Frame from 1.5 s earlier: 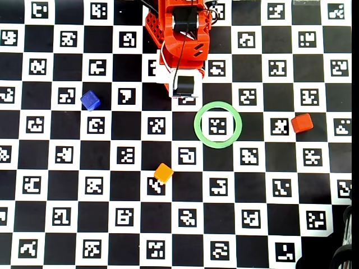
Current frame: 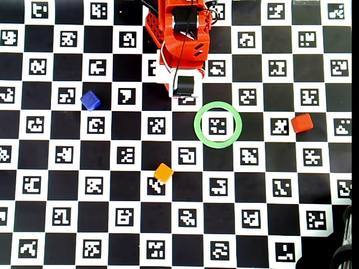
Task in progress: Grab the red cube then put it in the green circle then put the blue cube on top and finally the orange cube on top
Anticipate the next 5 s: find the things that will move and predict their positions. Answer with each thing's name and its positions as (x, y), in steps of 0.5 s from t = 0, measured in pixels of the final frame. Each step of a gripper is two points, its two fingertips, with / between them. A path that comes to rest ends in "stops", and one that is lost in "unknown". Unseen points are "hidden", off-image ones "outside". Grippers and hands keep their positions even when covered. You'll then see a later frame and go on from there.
red robot gripper: (182, 98)/(182, 94) (181, 98)/(182, 95) (181, 99)/(181, 95) (181, 100)/(181, 96) (199, 89)/(200, 86) (228, 89)/(226, 82) (278, 103)/(273, 89) (300, 122)/(294, 92) (304, 131)/(300, 98) (301, 142)/(299, 107) (301, 145)/(299, 110)

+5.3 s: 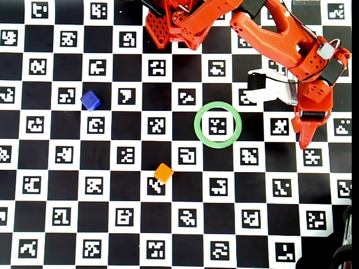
red cube: (302, 123) (302, 123) (302, 123) (302, 123) (302, 123) (302, 123) (300, 122) (294, 116) (279, 118) (258, 121) (246, 121)
red robot gripper: (303, 149)/(299, 112) (302, 154)/(298, 117) (304, 153)/(298, 116) (306, 153)/(298, 116) (309, 153)/(298, 116) (311, 150)/(299, 116) (305, 138)/(298, 115) (298, 125)/(292, 109) (282, 127)/(278, 110) (260, 131)/(258, 113) (247, 131)/(247, 112)

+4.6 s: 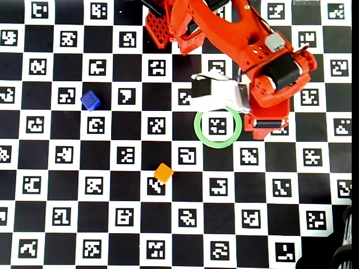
red cube: (254, 122) (245, 120) (235, 119) (225, 118) hidden hidden hidden hidden hidden (217, 121) (217, 121)
red robot gripper: (255, 132)/(254, 113) (245, 130)/(245, 112) (235, 129)/(235, 111) (225, 127)/(226, 109) (223, 130)/(224, 113) (222, 132)/(222, 115) (221, 133)/(221, 115) (219, 133)/(220, 115) (219, 133)/(219, 115) (217, 131)/(219, 114) (217, 137)/(218, 113)

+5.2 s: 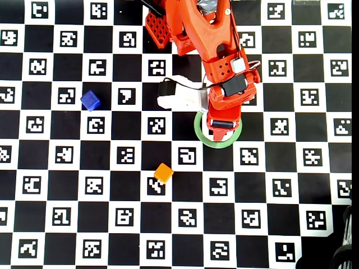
red robot gripper: (217, 141)/(218, 113) (217, 147)/(219, 113) (216, 153)/(219, 112) (218, 152)/(222, 111) (206, 149)/(209, 109) (161, 140)/(166, 104) (103, 119)/(110, 89) (96, 119)/(103, 89) (90, 119)/(98, 90) (90, 123)/(97, 92) (87, 125)/(96, 94)

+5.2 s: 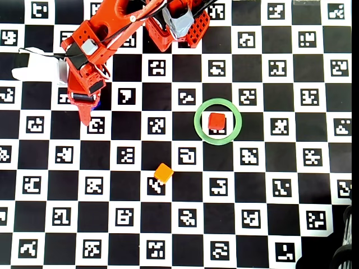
red robot gripper: (86, 125)/(96, 94) (79, 124)/(96, 94) (74, 123)/(96, 94) (70, 121)/(96, 94) (67, 118)/(96, 94) (66, 117)/(96, 94) (69, 116)/(96, 94) (75, 112)/(96, 93) (80, 105)/(95, 90) (84, 100)/(95, 87) (91, 108)/(102, 94)

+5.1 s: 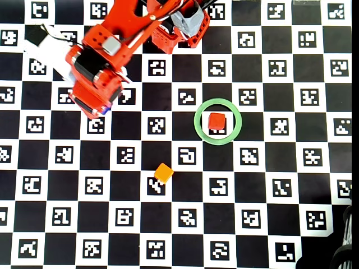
blue cube: (102, 105) hidden hidden hidden (227, 111) (224, 113) hidden hidden hidden hidden hidden
red robot gripper: (96, 113)/(107, 98) (150, 134)/(155, 117) (206, 134)/(208, 115) (215, 128)/(216, 110) (223, 122)/(225, 104) (222, 124)/(224, 106) (220, 127)/(222, 109) (213, 131)/(215, 113) (213, 127)/(215, 109) stops

